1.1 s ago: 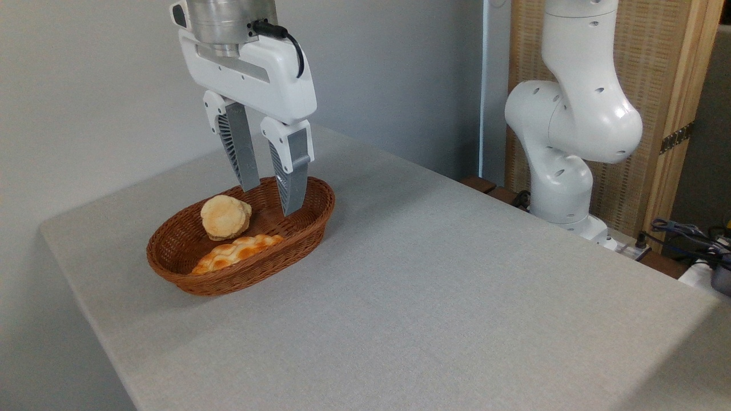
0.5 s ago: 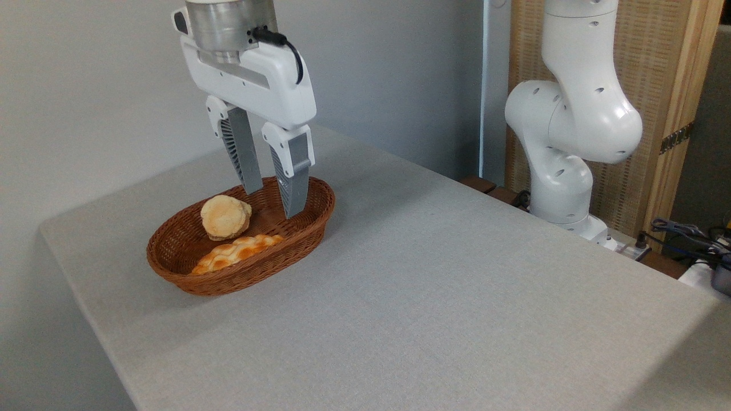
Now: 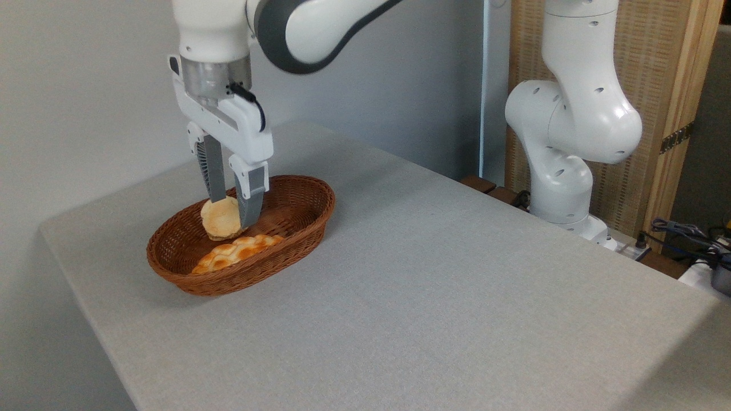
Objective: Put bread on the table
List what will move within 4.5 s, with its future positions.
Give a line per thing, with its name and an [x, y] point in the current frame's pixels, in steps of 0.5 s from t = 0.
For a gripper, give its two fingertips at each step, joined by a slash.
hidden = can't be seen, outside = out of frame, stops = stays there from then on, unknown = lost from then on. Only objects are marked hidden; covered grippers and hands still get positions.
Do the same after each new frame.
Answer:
braided golden bread loaf: [238, 257] [238, 257] [238, 259] [232, 251] [227, 242] [222, 234] [267, 285] [293, 312] [305, 322] [305, 322]
robot gripper: [217, 201]/[249, 226] [227, 221]/[255, 247] [238, 241]/[263, 266] [233, 232]/[255, 254] [228, 223]/[248, 242] [223, 215]/[241, 229] [267, 261]/[286, 277] [279, 277]/[304, 294] [267, 235]/[301, 256] [256, 190]/[298, 213]

